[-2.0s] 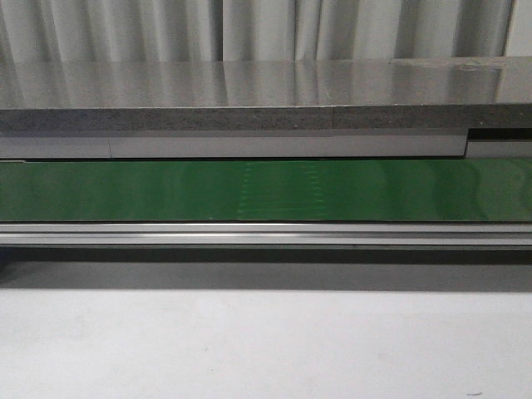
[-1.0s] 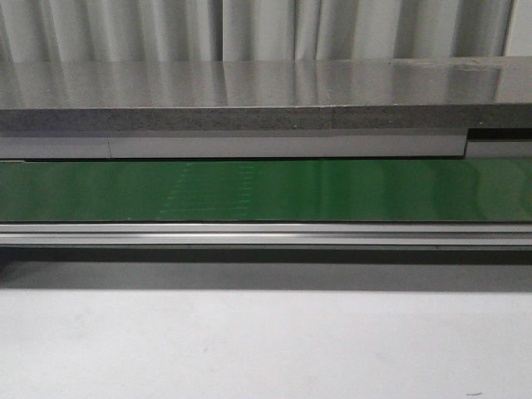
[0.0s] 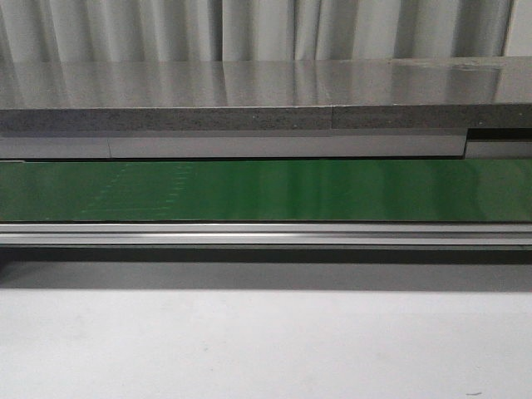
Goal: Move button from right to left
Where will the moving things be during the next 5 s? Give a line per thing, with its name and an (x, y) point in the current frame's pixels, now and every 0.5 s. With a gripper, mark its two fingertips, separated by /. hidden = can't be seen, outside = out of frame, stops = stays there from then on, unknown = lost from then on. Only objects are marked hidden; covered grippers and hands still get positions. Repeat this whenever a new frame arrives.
yellow push button with black body: hidden hidden hidden (524, 165) (501, 172) (465, 173) (427, 173) (391, 173) (353, 173) (315, 173) (277, 173)

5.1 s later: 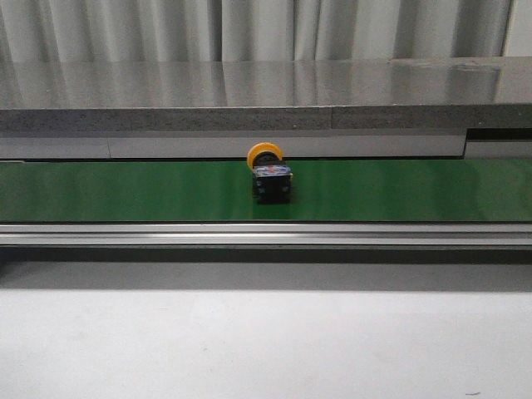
yellow push button with black body: (269, 173) (234, 173) (198, 173) (163, 173) (127, 174) (93, 175) (76, 175) (61, 146) hidden hidden hidden
black gripper: outside outside (32, 96)/(89, 81) (93, 136)/(179, 129) (101, 163)/(182, 160) (77, 172)/(147, 173) (64, 184)/(114, 186) (51, 159)/(92, 164) outside outside outside

